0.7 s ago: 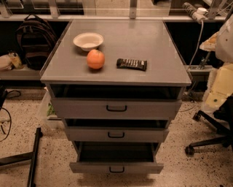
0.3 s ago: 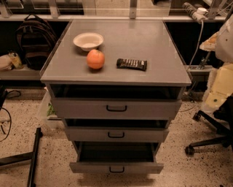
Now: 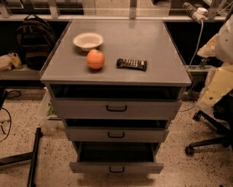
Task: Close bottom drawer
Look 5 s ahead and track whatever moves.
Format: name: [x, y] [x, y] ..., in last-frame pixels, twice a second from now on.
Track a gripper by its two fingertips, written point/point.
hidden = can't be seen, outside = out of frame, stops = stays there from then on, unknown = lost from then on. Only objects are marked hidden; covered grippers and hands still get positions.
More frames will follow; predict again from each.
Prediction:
robot gripper: [198, 53]/[200, 104] [183, 91]/[186, 111] [169, 119]/[170, 126] [158, 133]/[159, 138] [156, 135]/[156, 140] [150, 144]/[151, 149] [143, 157]/[143, 161] [138, 165]/[138, 169] [138, 171]/[138, 175] [139, 176]/[140, 180] [141, 179]/[141, 183]

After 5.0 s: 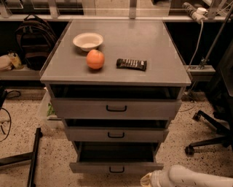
gray drawer with black handle: [116, 156] [116, 156] [116, 156] [116, 156] [116, 156] [116, 154] [116, 153] [116, 150] [116, 147] [116, 145] [116, 145]
robot gripper: [141, 179]/[141, 183] [141, 175]/[141, 179] [141, 174]/[141, 177] [140, 173]/[140, 176] [139, 171]/[139, 174] [140, 167]/[140, 171] [141, 164]/[141, 167] [141, 161]/[140, 163] [139, 157]/[139, 160] [138, 155]/[137, 158] [138, 157]/[137, 160]

